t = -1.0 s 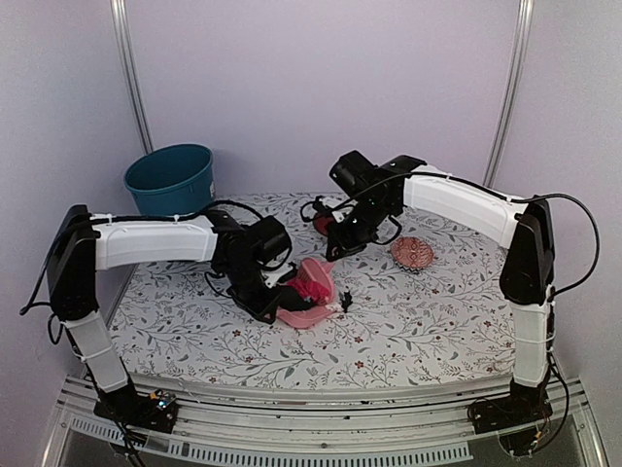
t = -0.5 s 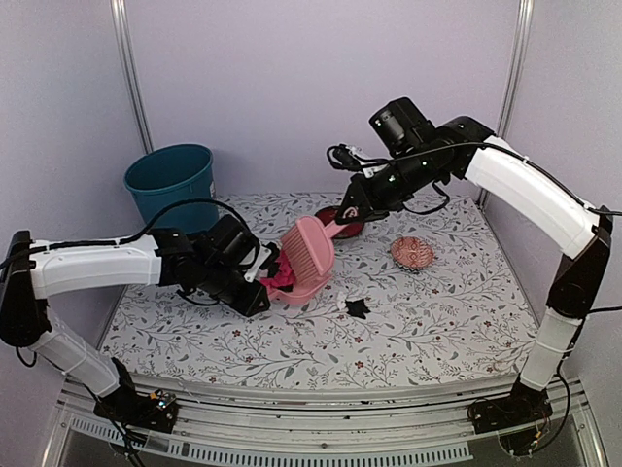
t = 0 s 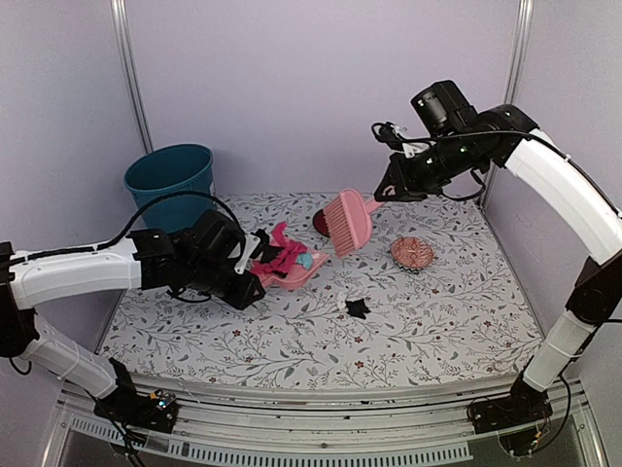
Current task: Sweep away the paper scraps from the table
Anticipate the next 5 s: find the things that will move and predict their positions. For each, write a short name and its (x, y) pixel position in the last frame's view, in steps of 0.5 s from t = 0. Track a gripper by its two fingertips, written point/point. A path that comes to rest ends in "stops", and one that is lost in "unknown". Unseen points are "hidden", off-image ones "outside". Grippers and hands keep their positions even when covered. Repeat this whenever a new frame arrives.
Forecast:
pink dustpan: (291, 271) (294, 319) (310, 333) (321, 327) (316, 291) (315, 230) (281, 146) (222, 125) (175, 122) (178, 130) (167, 127)
pink hand brush: (353, 220) (374, 250) (360, 285) (344, 291) (345, 248) (389, 199) (402, 194) (394, 204) (391, 209) stops
magenta paper scraps: (281, 253) (288, 298) (306, 317) (314, 318) (309, 283) (310, 226) (278, 142) (218, 119) (167, 119) hidden hidden
light blue paper scrap: (304, 260) (310, 309) (319, 329) (326, 329) hidden hidden hidden hidden hidden hidden hidden
small black paper scrap: (357, 308) (357, 308) hidden hidden hidden (327, 196) (283, 124) hidden hidden hidden hidden
white paper scrap: (341, 302) (341, 302) hidden hidden hidden (308, 188) (270, 125) hidden hidden hidden hidden
large black paper scrap: (269, 254) (276, 300) (293, 313) (304, 308) (303, 270) (294, 215) (254, 138) (199, 126) hidden hidden hidden
robot's left gripper: (254, 290)/(263, 294) (255, 325)/(263, 330) (272, 346)/(279, 353) (288, 332)/(295, 339) (282, 301)/(290, 308) (279, 261)/(288, 267) (251, 180)/(261, 182) (206, 159)/(215, 155) (174, 150)/(177, 141) (179, 144)/(176, 135) (168, 140)/(164, 131)
robot's right gripper: (377, 198)/(380, 198) (393, 229)/(396, 228) (380, 268)/(383, 267) (356, 267)/(359, 266) (372, 217)/(375, 217) (424, 164)/(426, 165) (433, 178)/(435, 180) (424, 188)/(427, 189) (421, 193)/(424, 194) stops

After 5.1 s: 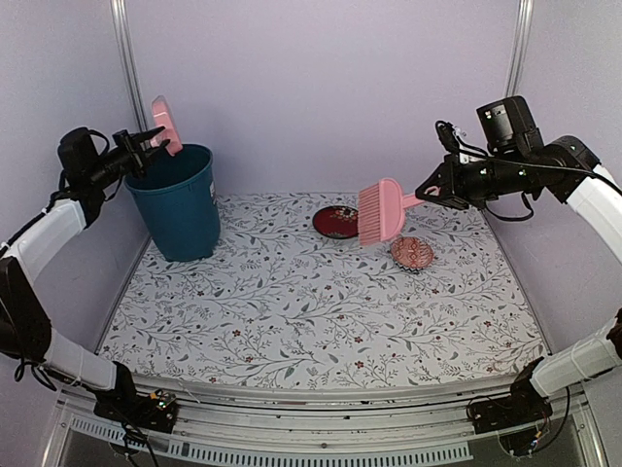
pink dustpan: (164, 126) (188, 114) (261, 171) (306, 268) (313, 283) (320, 297) stops
pink hand brush: (387, 209) (398, 206) (417, 213) (416, 221) (415, 229) (413, 238) (405, 262) (384, 327) (364, 348) (360, 353) (361, 355)
robot's left gripper: (166, 139)/(162, 129) (191, 130)/(188, 119) (250, 197)/(252, 187) (276, 305)/(285, 304) (274, 326)/(284, 330) (292, 317)/(301, 321) (285, 312)/(300, 320) (271, 277)/(287, 283) (278, 277)/(293, 281) (273, 278)/(289, 282) (263, 273)/(278, 278)
robot's right gripper: (418, 194)/(421, 195) (432, 186)/(435, 187) (450, 200)/(452, 202) (446, 207)/(449, 208) (443, 224)/(446, 225) (444, 226)/(447, 227) (440, 233)/(442, 234) (416, 315)/(418, 316) (389, 317)/(391, 318) (384, 321)/(398, 324) (399, 308)/(423, 307)

